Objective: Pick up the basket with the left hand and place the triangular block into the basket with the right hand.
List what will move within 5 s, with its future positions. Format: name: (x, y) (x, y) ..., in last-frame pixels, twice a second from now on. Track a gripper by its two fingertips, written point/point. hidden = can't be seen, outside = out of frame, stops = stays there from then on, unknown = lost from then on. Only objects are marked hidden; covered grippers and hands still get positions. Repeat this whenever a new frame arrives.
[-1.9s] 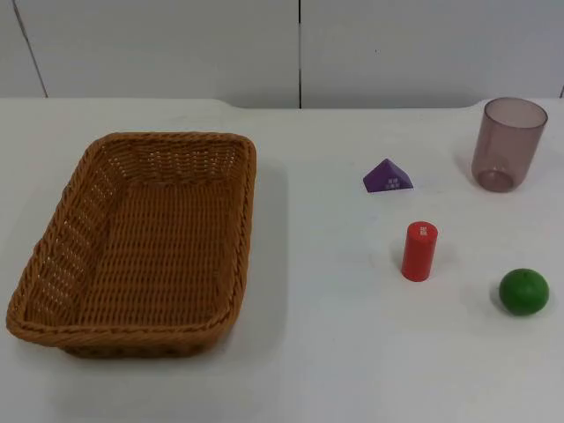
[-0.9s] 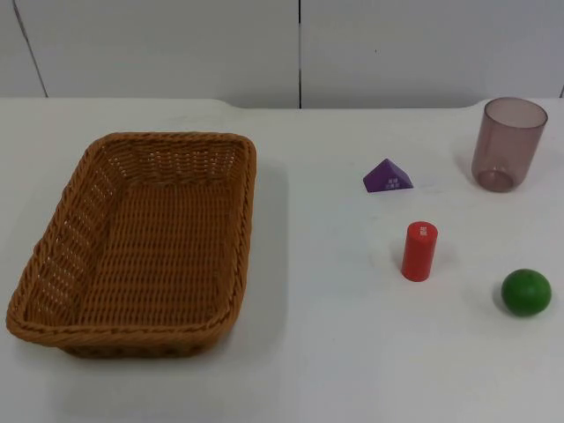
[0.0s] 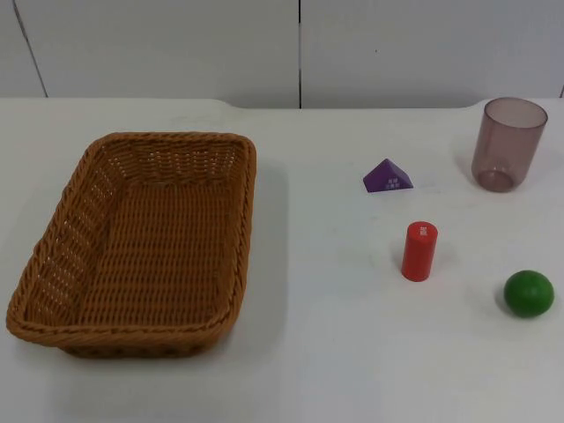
brown wicker basket: (144, 245) (144, 245) (144, 245) (144, 245) (144, 245) (144, 245) (144, 245) (144, 245) (157, 239) (175, 232) (193, 200)
robot's left gripper: outside outside outside outside outside/(15, 70) (7, 170)/(88, 160) (47, 237)/(120, 225) (51, 252)/(122, 241) (83, 246)/(92, 244) (94, 254)/(103, 252) (122, 202)/(131, 197)

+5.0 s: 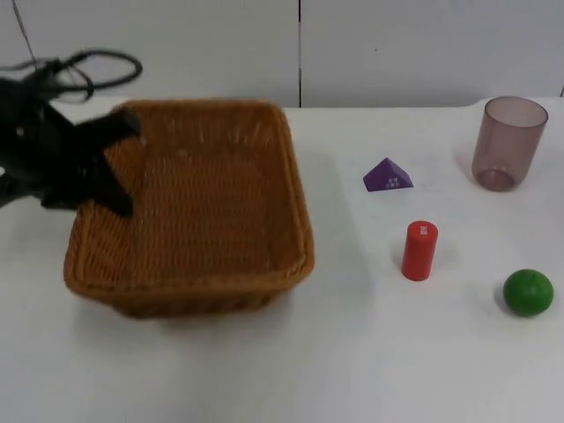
brown wicker basket: (192, 208) (207, 98) (212, 96) (231, 102) (229, 120) (223, 139) (224, 137) (225, 138) stops
purple triangular block: (388, 177) (388, 177) (388, 177) (388, 177) (388, 177) (388, 177) (388, 176) (387, 167) (387, 158) (386, 135) hidden
robot's left gripper: (120, 213)/(129, 209) (124, 106)/(132, 99) (124, 107)/(132, 100) (157, 114)/(166, 107) (138, 123)/(147, 117) (142, 150)/(152, 144) (142, 150)/(151, 144) (142, 151)/(152, 145) stops
robot's right gripper: outside outside outside outside (460, 124)/(488, 84) (423, 161)/(442, 121) (405, 203)/(421, 164) (398, 197)/(414, 158) (402, 189)/(408, 176) (406, 143)/(416, 133) outside

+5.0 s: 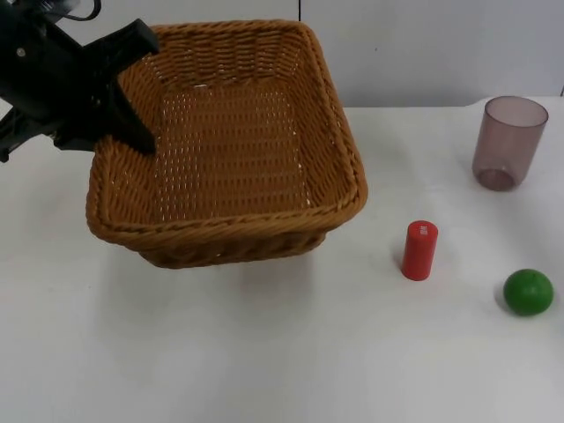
purple triangular block: hidden hidden hidden (236, 63) (239, 90) (240, 140) stops
robot's right gripper: outside outside outside (258, 71)/(283, 60) (257, 95)/(281, 84) (238, 104)/(299, 76) (247, 114)/(309, 84) (264, 29)/outside outside outside outside

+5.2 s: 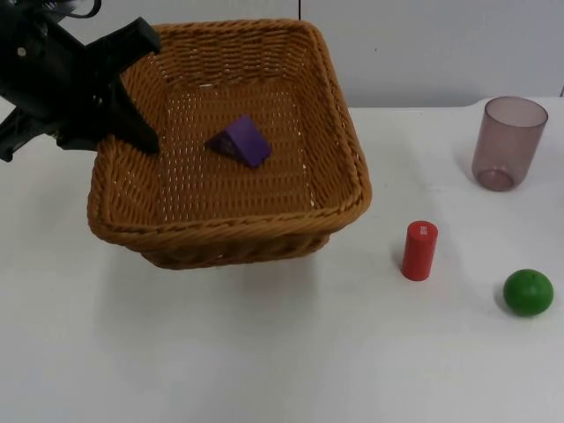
brown wicker basket: (228, 144) (236, 173) (243, 202) (250, 228) (258, 253) stops
purple triangular block: (241, 142) (246, 171) (252, 201) (260, 227) (271, 252) stops
robot's left gripper: (149, 153)/(158, 148) (169, 206)/(178, 201) (176, 221)/(185, 217) (184, 253)/(193, 249) (182, 255)/(208, 240) (166, 252)/(225, 219) (122, 165)/(191, 143) outside outside outside outside

